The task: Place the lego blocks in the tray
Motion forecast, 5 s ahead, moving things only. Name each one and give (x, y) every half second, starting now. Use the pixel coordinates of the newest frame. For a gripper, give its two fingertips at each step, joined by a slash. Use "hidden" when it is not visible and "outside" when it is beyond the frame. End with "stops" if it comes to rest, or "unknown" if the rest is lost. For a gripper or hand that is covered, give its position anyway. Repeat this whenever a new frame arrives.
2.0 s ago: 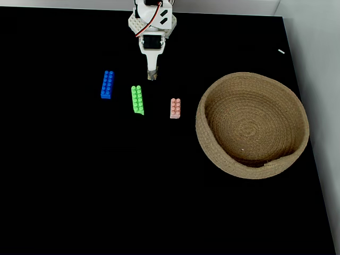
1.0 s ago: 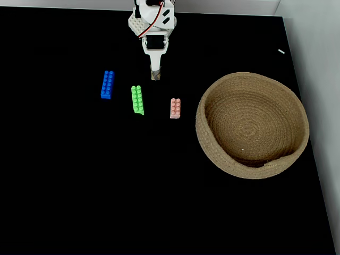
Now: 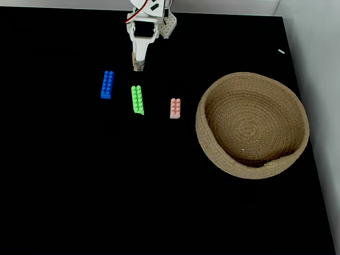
blue lego block: (107, 84) (107, 84) (107, 84) (107, 84) (96, 81) (109, 70) (174, 47) (222, 88) (249, 138) (246, 145) (245, 145)
white robot gripper: (136, 70)/(140, 71) (100, 64)/(117, 76) (93, 73)/(124, 76) (87, 86)/(116, 90) (87, 91)/(101, 95) (96, 78)/(109, 85) (160, 54)/(175, 59) (197, 80)/(216, 86) (194, 91)/(222, 98) (145, 86)/(176, 94) (118, 94)/(151, 96)

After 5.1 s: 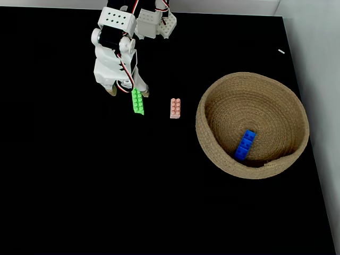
green lego block: (138, 100) (132, 101) (144, 89) (198, 83) (219, 91) (212, 110) (210, 114) stops
pink lego block: (175, 108) (175, 108) (175, 108) (175, 108) (175, 108) (175, 108) (175, 108) (176, 104) (176, 99) (176, 94) (218, 87)
white robot gripper: (114, 96)/(147, 97) (116, 103)/(141, 105) (137, 89)/(152, 95) (190, 85)/(205, 90) (196, 85)/(217, 91) (161, 89)/(193, 96) (150, 97)/(183, 104) (155, 98)/(183, 104) (163, 96)/(184, 102) (170, 94)/(184, 100) (211, 88)/(227, 93)

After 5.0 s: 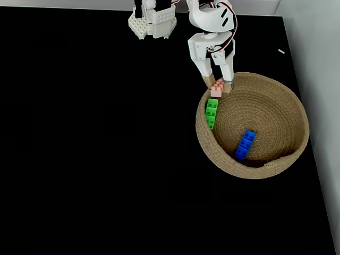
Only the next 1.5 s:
pink lego block: (218, 87) (225, 123) (227, 131) (227, 131)
white robot gripper: (211, 88)/(227, 93) (177, 87)/(184, 90) (155, 82)/(159, 83) (150, 80)/(153, 80)

